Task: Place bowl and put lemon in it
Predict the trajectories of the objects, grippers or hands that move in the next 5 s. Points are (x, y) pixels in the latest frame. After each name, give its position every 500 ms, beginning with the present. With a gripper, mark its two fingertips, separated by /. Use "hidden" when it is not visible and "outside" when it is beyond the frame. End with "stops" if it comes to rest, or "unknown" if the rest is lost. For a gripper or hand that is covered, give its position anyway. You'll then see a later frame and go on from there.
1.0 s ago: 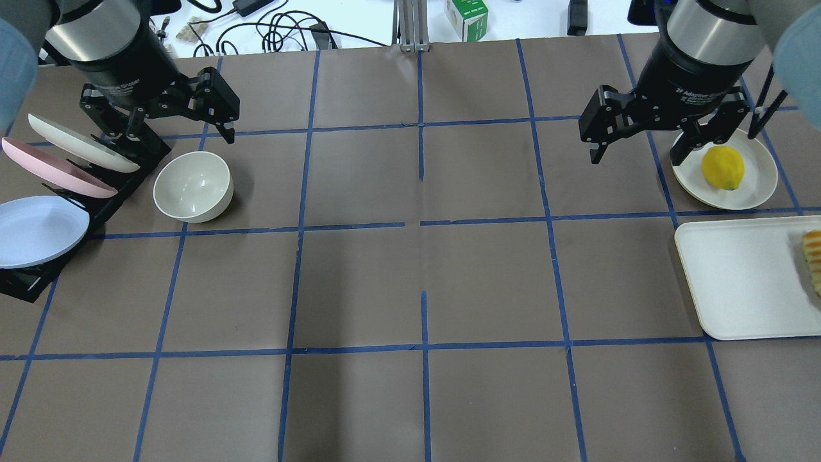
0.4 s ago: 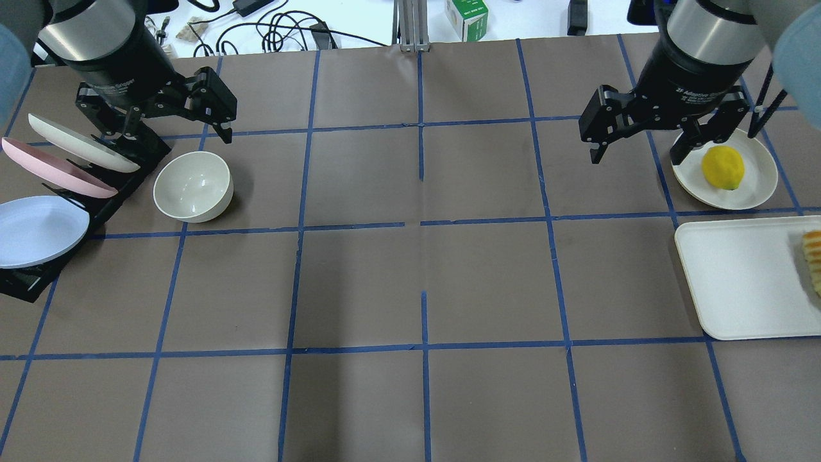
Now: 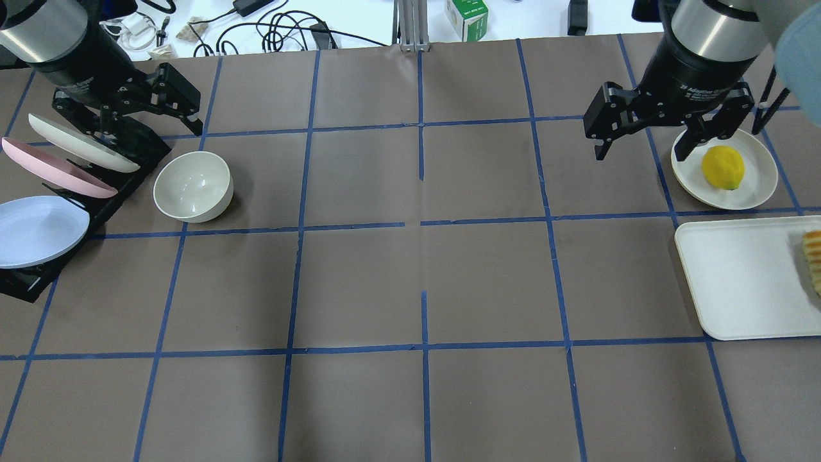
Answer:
white bowl: (192, 187) (192, 187) (195, 190) (197, 192) (200, 195) (263, 191) (332, 187) (380, 198) (413, 206) (419, 209) (421, 209)
yellow lemon: (722, 167) (722, 167) (722, 167) (722, 167) (722, 167) (725, 168) (729, 169) (700, 158) (643, 154) (539, 162) (461, 175)
robot's left gripper: (138, 144)/(198, 132) (117, 156)/(169, 148) (142, 182)/(187, 177) (146, 203)/(181, 201) (168, 202)/(171, 202) (179, 189)/(179, 189) (294, 195)/(294, 195) (360, 216)/(360, 216) (382, 218)/(382, 218) (351, 204)/(377, 199) (240, 163)/(294, 161)
robot's right gripper: (600, 155)/(674, 156) (618, 154)/(685, 152) (704, 143)/(760, 134) (706, 148)/(752, 135) (712, 159)/(755, 143) (705, 167)/(747, 153) (711, 168)/(742, 161) (711, 159)/(743, 155) (618, 146)/(652, 148) (511, 160)/(544, 161) (445, 169)/(477, 170)

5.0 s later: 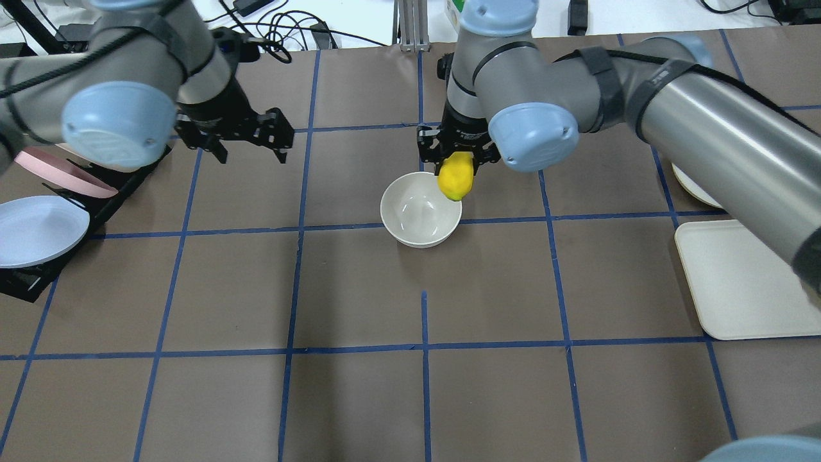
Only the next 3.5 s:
yellow lemon: (455, 176) (419, 195) (419, 208) (419, 213) stops
robot's left gripper: (229, 159)/(283, 159) (152, 152)/(213, 152) (148, 151)/(212, 149) (179, 163)/(249, 165) (173, 158)/(241, 159) (180, 153)/(246, 153) (184, 151)/(250, 152) (183, 146)/(250, 146)
robot's right gripper: (440, 171)/(471, 172) (403, 192)/(433, 192) (405, 204)/(434, 203) (406, 209)/(438, 207) (419, 184)/(466, 183) (496, 158)/(553, 159) (544, 163)/(610, 166) (559, 166)/(628, 167)

